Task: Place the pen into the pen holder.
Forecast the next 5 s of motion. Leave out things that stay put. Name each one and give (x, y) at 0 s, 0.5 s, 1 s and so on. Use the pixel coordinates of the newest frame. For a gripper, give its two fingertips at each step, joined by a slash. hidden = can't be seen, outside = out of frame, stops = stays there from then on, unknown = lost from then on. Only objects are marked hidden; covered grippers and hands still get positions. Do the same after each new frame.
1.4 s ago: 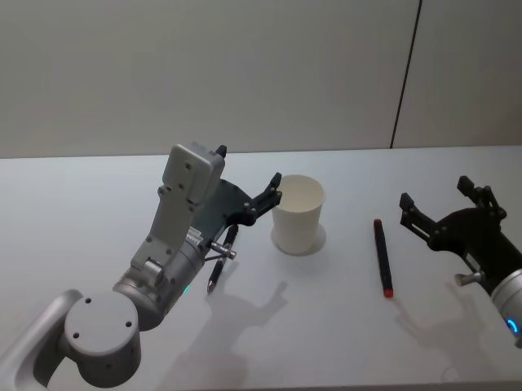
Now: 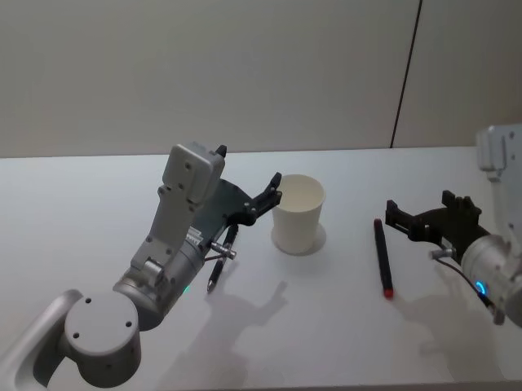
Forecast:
black marker with red ends: (383, 258) (383, 258) (383, 258) (383, 258) (383, 258) (383, 258) (383, 258) (383, 258) (390, 258) (390, 248) (387, 230)
robot's right gripper: (390, 206)/(442, 196) (381, 211)/(431, 202) (370, 215)/(418, 206) (370, 223)/(417, 215) (370, 225)/(415, 217) (365, 226)/(409, 219) (362, 230)/(406, 223) (368, 232)/(394, 228) (378, 236)/(386, 235) (376, 232)/(385, 231) (373, 207)/(382, 206)

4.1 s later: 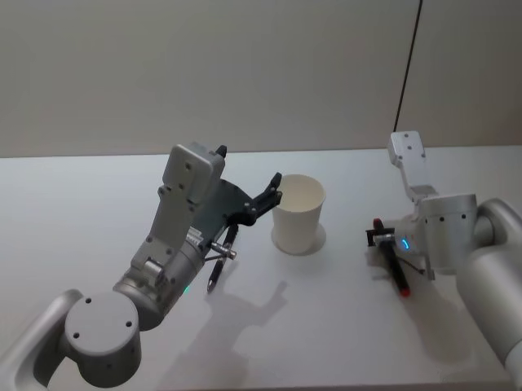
black marker with red ends: (391, 257) (389, 246) (386, 224) (378, 194) (363, 162) (339, 139) (313, 134) (301, 139) (296, 148) (291, 173) (285, 205)
robot's right gripper: (378, 237)/(386, 235) (375, 229)/(384, 228) (372, 201)/(381, 200) (365, 169)/(374, 167) (351, 135)/(360, 132) (324, 110)/(333, 107) (298, 108)/(306, 104) (285, 115)/(293, 111) (281, 125)/(289, 120) (274, 136)/(291, 127) (268, 143)/(304, 124)

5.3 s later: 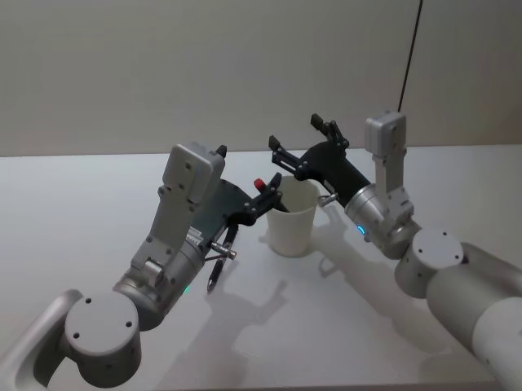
robot's left gripper: (221, 151)/(274, 178) (221, 151)/(274, 178) (221, 151)/(274, 178) (222, 151)/(274, 178) (221, 151)/(274, 178) (221, 151)/(274, 178) (221, 154)/(273, 180) (212, 171)/(263, 195) (194, 206)/(243, 224) (179, 236)/(226, 250) (172, 243)/(218, 256)
robot's right gripper: (271, 140)/(311, 119) (288, 138)/(328, 117) (316, 144)/(358, 125) (348, 159)/(393, 141) (372, 174)/(419, 155) (387, 185)/(435, 165) (392, 188)/(440, 168) stops

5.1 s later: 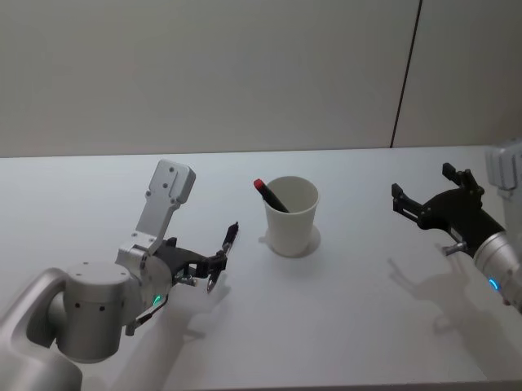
black ballpoint pen: (223, 257) (223, 257) (223, 257) (223, 257) (223, 257) (223, 257) (222, 254) (213, 234) (205, 213) (225, 208) (253, 206)
robot's left gripper: (172, 244)/(218, 257) (176, 247)/(220, 259) (183, 249)/(226, 261) (191, 254)/(233, 267) (203, 259)/(227, 266) (212, 267)/(218, 269) (211, 269)/(218, 270) (202, 251)/(208, 252) (189, 230)/(196, 232) (199, 222)/(206, 225) (228, 220)/(235, 224)

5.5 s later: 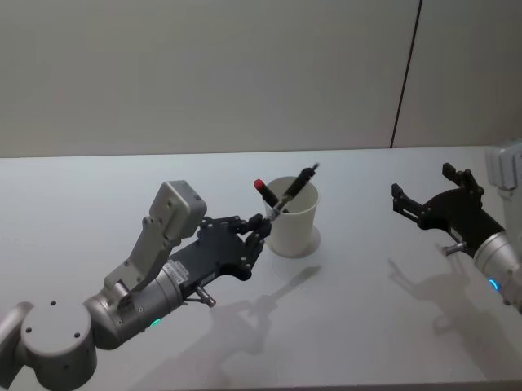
black ballpoint pen: (281, 204) (312, 207) (338, 214) (348, 218) (353, 219) stops
robot's left gripper: (259, 221)/(265, 226) (283, 222)/(289, 228) (308, 229)/(312, 236) (318, 232)/(322, 239) stops
robot's right gripper: (394, 189)/(442, 169) (394, 189)/(442, 169) (394, 189)/(442, 169) (394, 190)/(442, 169) (401, 191)/(449, 171) (408, 201)/(453, 179) (405, 222)/(445, 197) (403, 240)/(437, 214) (397, 240)/(426, 218) (384, 231)/(410, 215) (369, 220)/(395, 210)

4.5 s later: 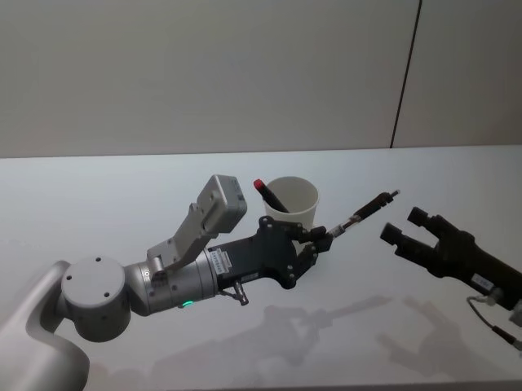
black ballpoint pen: (354, 219) (354, 219) (354, 219) (354, 219) (353, 218) (353, 216) (355, 215) (355, 208) (353, 178) (347, 152) (329, 145)
robot's left gripper: (322, 234)/(326, 241) (322, 234)/(326, 241) (322, 234)/(326, 241) (322, 234)/(326, 241) (322, 234)/(326, 241) (321, 230)/(329, 244) (316, 218)/(337, 256) (313, 213)/(339, 261) stops
robot's right gripper: (384, 231)/(410, 215) (369, 220)/(395, 210) (358, 216)/(385, 211) (358, 210)/(381, 209) (369, 200)/(377, 200) (374, 196)/(377, 196) (373, 198)/(377, 198) (381, 186)/(385, 186) (384, 152)/(388, 151) (366, 127)/(370, 125) (339, 121)/(343, 119)

